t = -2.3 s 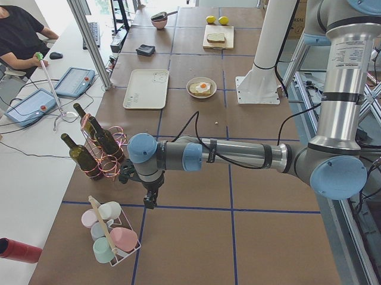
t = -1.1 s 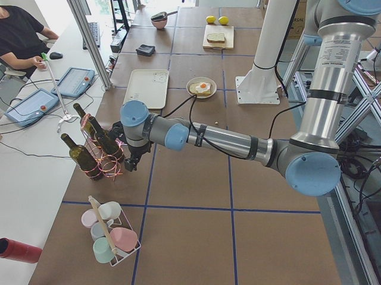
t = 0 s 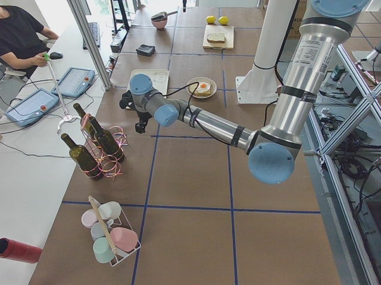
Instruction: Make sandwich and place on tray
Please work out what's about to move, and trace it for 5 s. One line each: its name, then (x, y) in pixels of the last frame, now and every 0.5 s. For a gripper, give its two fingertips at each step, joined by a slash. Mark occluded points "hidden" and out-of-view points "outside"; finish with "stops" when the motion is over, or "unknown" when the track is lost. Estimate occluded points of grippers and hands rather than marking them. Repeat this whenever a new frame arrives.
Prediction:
plain bread slice: (216, 38) (216, 38) (216, 38) (216, 38) (216, 38) (216, 38) (216, 38) (216, 39) (207, 37) (197, 35) (197, 50)
robot's left gripper: (147, 126)/(155, 112) (156, 117)/(161, 103) (161, 112)/(165, 97) stops
robot's right gripper: (186, 19)/(187, 16) (199, 28)/(200, 24) (210, 33)/(211, 29) (214, 37)/(215, 33) (215, 38)/(215, 35) (215, 38)/(215, 36) (216, 38)/(216, 37) (215, 38)/(215, 37) (211, 33)/(211, 33) (199, 33)/(199, 33) (192, 47)/(192, 47)

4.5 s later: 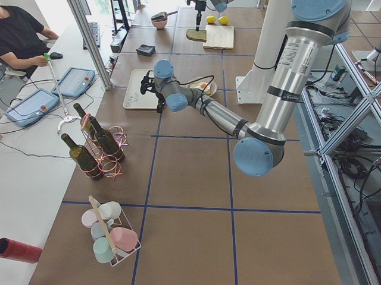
plain bread slice: (196, 35) (197, 51) (197, 67) (198, 77) (198, 80) (199, 83) stops
robot's left gripper: (161, 112)/(165, 97) (162, 111)/(166, 97) (163, 111)/(166, 97) (163, 111)/(166, 97) (163, 112)/(166, 97) (163, 111)/(167, 96) (172, 105)/(174, 91) (191, 102)/(191, 91) (200, 101)/(199, 93) (203, 101)/(203, 95) (204, 101)/(204, 97)
robot's right gripper: (198, 33)/(198, 33) (192, 48)/(192, 48) (197, 68)/(197, 68) (198, 77)/(198, 76) (199, 79)/(199, 79) (198, 79)/(199, 77) (192, 67)/(194, 63) (188, 52)/(188, 45) (185, 42)/(185, 35) stops

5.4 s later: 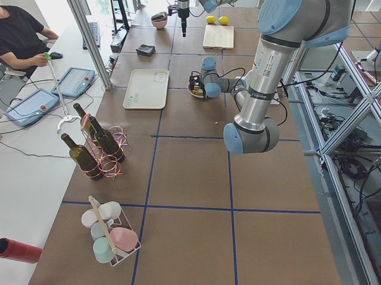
plain bread slice: (201, 85) (189, 78) (178, 72) (159, 75) (142, 78) (140, 80) (142, 82) stops
round white plate: (202, 88) (192, 80) (181, 74) (162, 77) (147, 80) (144, 83) (146, 84) stops
bread slice with fried egg: (202, 88) (191, 81) (180, 75) (162, 79) (146, 82) (144, 84) (145, 86) hidden hidden hidden (146, 86)
robot's left gripper: (204, 99)/(204, 98) (202, 91)/(202, 91) (189, 84)/(189, 84) (171, 83)/(170, 82) (159, 88)/(158, 87) (156, 90)/(156, 89) (161, 93)/(157, 87) (162, 97)/(156, 85) (151, 108)/(153, 95) (135, 134)/(145, 121) (140, 163)/(150, 148)
robot's right gripper: (184, 39)/(184, 33) (184, 34)/(183, 27) (186, 23)/(184, 16) (188, 15)/(187, 9) (189, 13)/(188, 8) (188, 12)/(188, 7) (188, 12)/(188, 7) (188, 11)/(188, 6) (188, 9)/(188, 4) stops

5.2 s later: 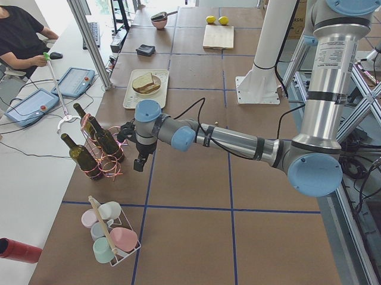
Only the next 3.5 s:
robot's left gripper: (142, 176)/(152, 160) (149, 193)/(157, 174) (157, 205)/(165, 185) (166, 210)/(173, 189) (170, 209)/(176, 188) stops

